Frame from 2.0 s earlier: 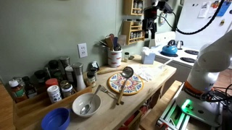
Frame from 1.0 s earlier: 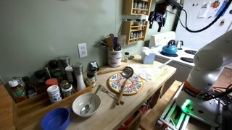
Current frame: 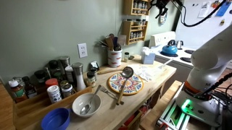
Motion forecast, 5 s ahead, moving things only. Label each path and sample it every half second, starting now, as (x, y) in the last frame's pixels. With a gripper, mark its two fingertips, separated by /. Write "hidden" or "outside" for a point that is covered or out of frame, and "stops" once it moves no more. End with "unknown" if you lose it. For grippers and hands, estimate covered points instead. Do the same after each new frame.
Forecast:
gripper: (156, 18)/(148, 12) (152, 15)/(146, 8) (150, 11)/(145, 3) (146, 9)/(142, 0) (144, 9)/(140, 1) (143, 11)/(140, 2) (143, 10)/(140, 1) (142, 10)/(139, 1) (141, 11)/(139, 2) (143, 11)/(141, 2) (144, 13)/(141, 5)

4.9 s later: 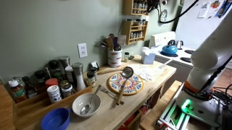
gripper: (144, 12)/(141, 3) (144, 13)/(141, 5) (145, 10)/(142, 1) (143, 10)/(140, 1) (141, 10)/(139, 1) (140, 11)/(138, 2) (142, 11)/(139, 2) (143, 11)/(140, 2) (144, 11)/(140, 2) (144, 14)/(140, 6) (144, 23)/(139, 16)

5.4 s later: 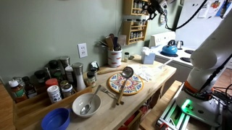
gripper: (146, 21)/(141, 14) (147, 14)/(142, 6) (144, 10)/(141, 2) (142, 9)/(139, 0) (141, 11)/(138, 2) (142, 11)/(139, 2) (144, 11)/(141, 3) (145, 13)/(142, 5) (148, 12)/(144, 3) (150, 5)/outside (151, 3)/outside

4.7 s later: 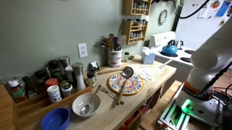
gripper: (151, 3)/outside (150, 3)/outside (148, 2)/(142, 1) (146, 3)/(140, 2) (144, 2)/(139, 2) (143, 4)/(138, 4) (141, 5)/(137, 5) (141, 5)/(138, 5) (143, 1)/(140, 1) outside outside

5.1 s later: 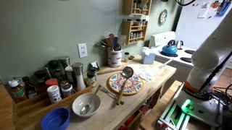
glass spice jar with black lid: (143, 4) (141, 14) (137, 29) (137, 40) (136, 45) (135, 48) (132, 53) (130, 56) (129, 59) stops
gripper: (147, 0)/outside (144, 11)/(141, 11) (140, 26)/(137, 26) (138, 37)/(134, 37) (140, 42)/(136, 43) (138, 43)/(134, 44) (134, 50)/(130, 51) (132, 53)/(128, 55) (131, 56)/(127, 57) stops

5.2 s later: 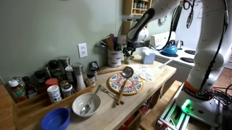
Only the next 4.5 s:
gripper: (131, 55)/(125, 56) (135, 50)/(129, 51) (142, 39)/(136, 40) (149, 27)/(141, 27) (152, 14)/(143, 13) (152, 11)/(143, 10) (152, 11)/(143, 10) (152, 7)/(143, 6) (151, 3)/(142, 2) (149, 3)/(140, 2)

